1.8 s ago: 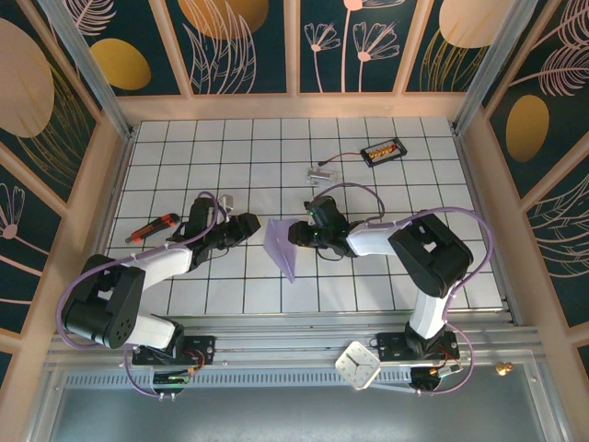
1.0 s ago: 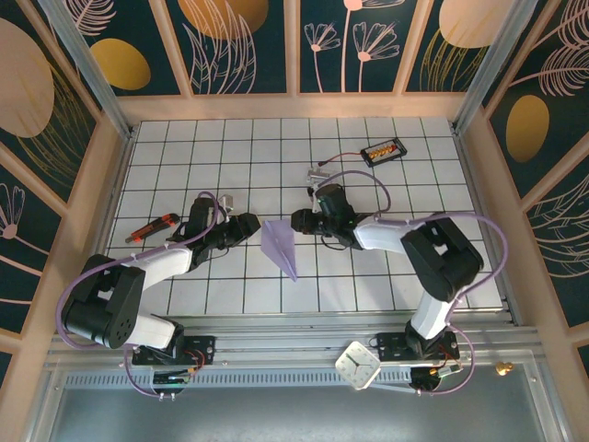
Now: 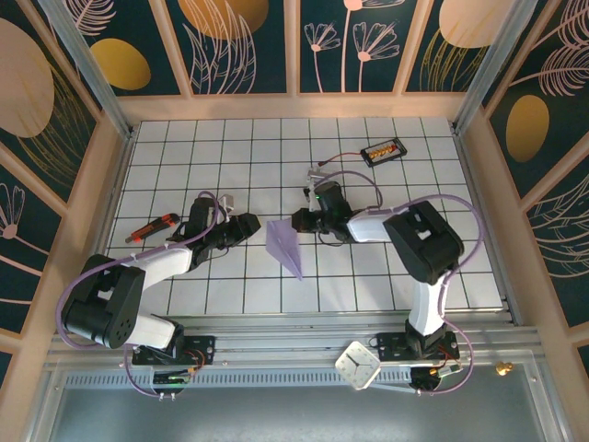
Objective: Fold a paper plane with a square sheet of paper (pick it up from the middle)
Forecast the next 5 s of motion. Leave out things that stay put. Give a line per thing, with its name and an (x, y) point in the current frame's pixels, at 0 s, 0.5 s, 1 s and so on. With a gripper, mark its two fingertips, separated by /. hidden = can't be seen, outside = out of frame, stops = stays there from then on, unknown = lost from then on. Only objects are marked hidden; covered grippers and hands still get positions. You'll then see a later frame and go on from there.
purple folded paper: (284, 245) (293, 247) (301, 249) (307, 250) (305, 247) (304, 244) (303, 242) (303, 241) stops
robot's left gripper: (250, 229)/(260, 223) (249, 225)/(259, 219) (235, 220)/(246, 213) (263, 235)/(270, 231) (299, 236)/(300, 236) (293, 236)/(293, 236) (295, 227)/(296, 227) (295, 227)/(295, 227) (295, 227)/(295, 227) (277, 225)/(287, 226) (286, 251)/(298, 258)
robot's right gripper: (292, 221)/(293, 221) (335, 200)/(335, 200) (294, 233)/(297, 233) (293, 221)/(304, 222) (315, 253)/(316, 253) (298, 261)/(298, 262) (285, 252)/(289, 252) (318, 239)/(326, 244) (314, 242)/(317, 244) (313, 249)/(313, 250) (309, 242)/(309, 242)

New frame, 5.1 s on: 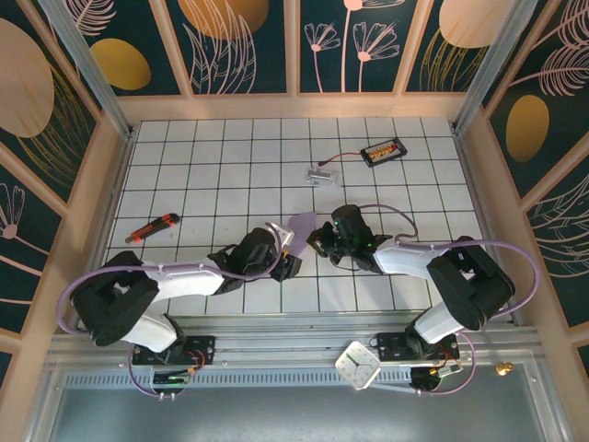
purple folded paper: (298, 239) (297, 238) (297, 239) (297, 239) (297, 240) (296, 240) (295, 242) (295, 244) (295, 247) (295, 250) (295, 253)
robot's left gripper: (287, 253)/(299, 260) (288, 250)/(300, 258) (291, 250)/(299, 256) (292, 251)/(298, 255) (288, 249)/(298, 255) (285, 253)/(295, 259) (287, 252)/(292, 255) (289, 254)/(290, 254) (292, 260)/(293, 260) stops
robot's right gripper: (308, 242)/(308, 242) (305, 240)/(306, 241) (304, 240)/(304, 240) (303, 241)/(304, 242) (303, 241)/(303, 242) (300, 239)/(301, 239) (302, 243)/(303, 244) (303, 242)/(306, 247) (308, 229)/(315, 234) (301, 241)/(305, 242) (298, 250)/(299, 250)

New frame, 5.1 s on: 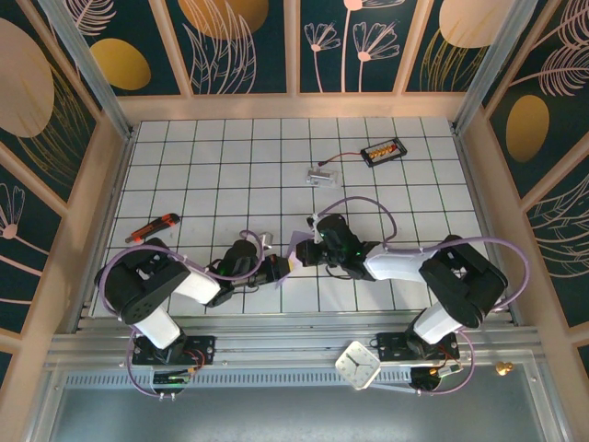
robot's left gripper: (291, 265)/(291, 265) (290, 269)/(290, 269) (290, 269)/(290, 269) (290, 269)/(290, 269) (281, 273)/(287, 270) (290, 262)/(291, 262) (290, 270)/(290, 270) (288, 274)/(288, 274) (287, 270)/(289, 269) (289, 277)/(290, 277) (288, 280)/(288, 280)

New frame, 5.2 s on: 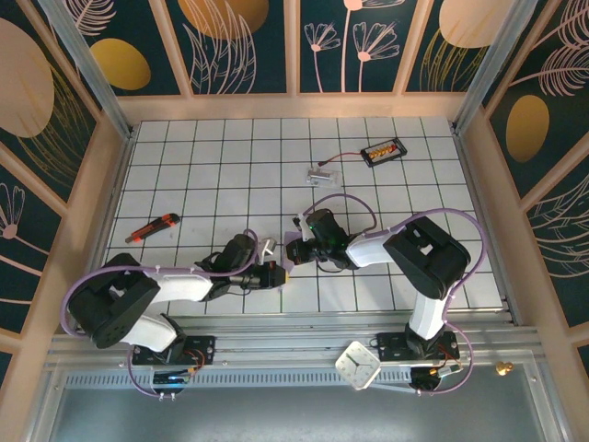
robot's left gripper: (287, 278)/(287, 278) (285, 283)/(286, 283) (284, 283)/(285, 283) (284, 284)/(285, 284) (284, 284)/(285, 284) (284, 284)/(285, 284) (284, 285)/(285, 284) (285, 284)/(285, 284) (284, 284)/(285, 284) (280, 287)/(280, 287) (274, 295)/(275, 295)
robot's right gripper: (288, 252)/(288, 252) (288, 252)/(288, 252) (288, 252)/(288, 252) (283, 248)/(285, 248) (286, 260)/(286, 260) (294, 250)/(295, 250) (300, 238)/(301, 238) (313, 222)/(314, 222) (295, 246)/(295, 246) stops

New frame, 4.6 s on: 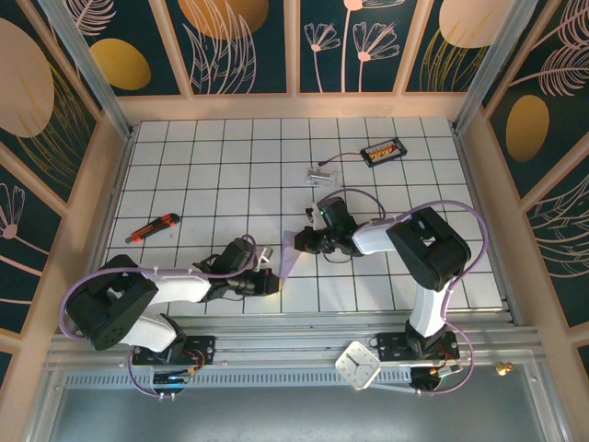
robot's left gripper: (279, 288)/(279, 288) (277, 290)/(277, 290) (288, 279)/(289, 279) (282, 286)/(282, 286) (261, 253)/(266, 251) (253, 249)/(259, 245) (255, 250)/(261, 246) (263, 244)/(270, 239) (273, 248)/(280, 243) (284, 243)/(284, 243) (281, 239)/(281, 239)
robot's right gripper: (295, 245)/(296, 245) (295, 245)/(295, 245) (295, 245)/(295, 245) (295, 245)/(295, 245) (301, 230)/(307, 230) (292, 241)/(310, 242) (305, 243)/(305, 243) (299, 238)/(299, 238) (298, 242)/(298, 242) (298, 242)/(299, 242) (294, 238)/(302, 241)

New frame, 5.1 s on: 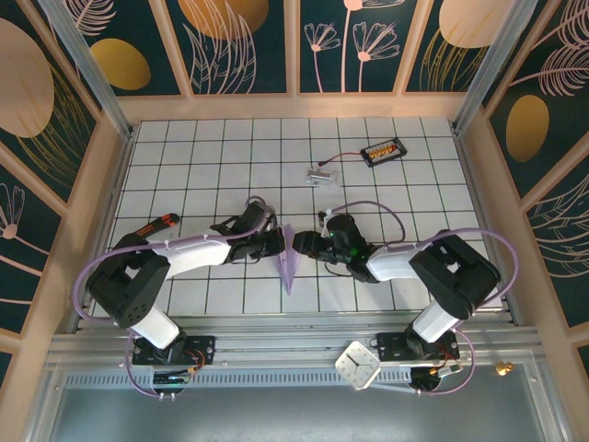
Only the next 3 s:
robot's left gripper: (281, 245)/(282, 245) (279, 247)/(285, 246) (265, 264)/(275, 260) (280, 257)/(281, 257) (274, 251)/(277, 249) (249, 232)/(265, 225) (164, 200)/(198, 190)
robot's right gripper: (293, 241)/(302, 244) (297, 250)/(298, 250) (300, 251)/(301, 251) (301, 250)/(301, 251) (306, 242)/(309, 243) (326, 216)/(338, 219) (402, 200)/(433, 210)

